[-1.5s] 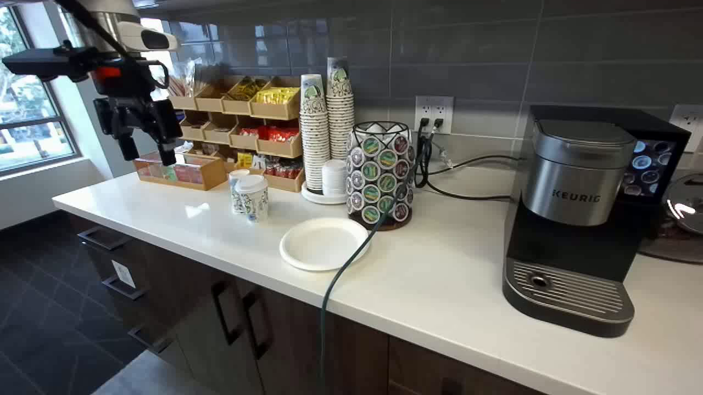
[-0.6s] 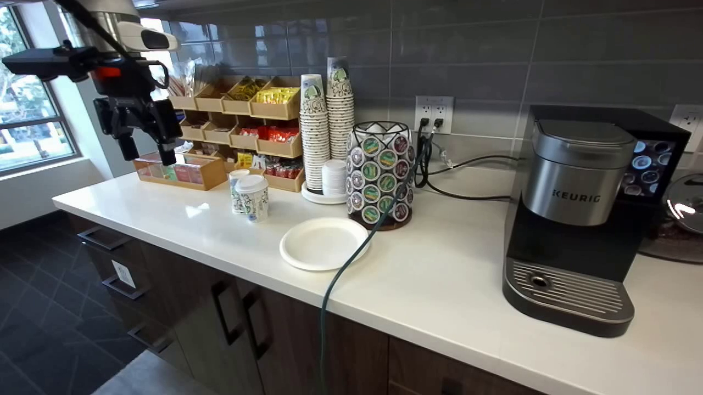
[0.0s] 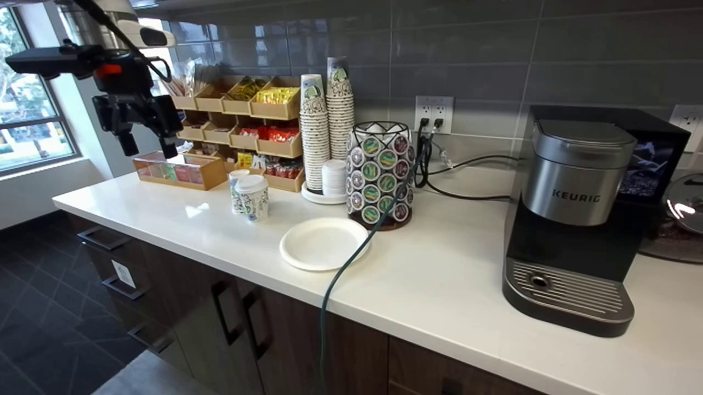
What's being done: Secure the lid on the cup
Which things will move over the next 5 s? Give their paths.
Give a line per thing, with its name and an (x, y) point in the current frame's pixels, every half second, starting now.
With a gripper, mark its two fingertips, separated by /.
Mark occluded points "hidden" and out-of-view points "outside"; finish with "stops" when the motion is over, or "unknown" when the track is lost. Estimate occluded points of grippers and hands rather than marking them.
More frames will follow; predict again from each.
gripper: (172, 158)/(136, 156) (193, 152)/(156, 153) (220, 158)/(188, 158) (240, 164)/(215, 164) (252, 165)/(230, 165) (257, 163)/(228, 164) (257, 163)/(229, 164) (263, 169)/(238, 169) (263, 175)/(238, 174) stops

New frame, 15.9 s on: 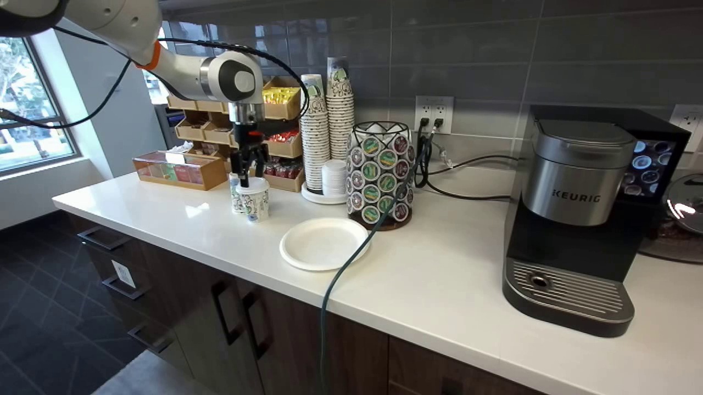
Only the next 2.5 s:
gripper: (260, 181)/(247, 188) (261, 188)/(249, 194) (262, 187)/(249, 194) (263, 173)/(250, 181) (262, 162)/(244, 170) (253, 162)/(224, 166)

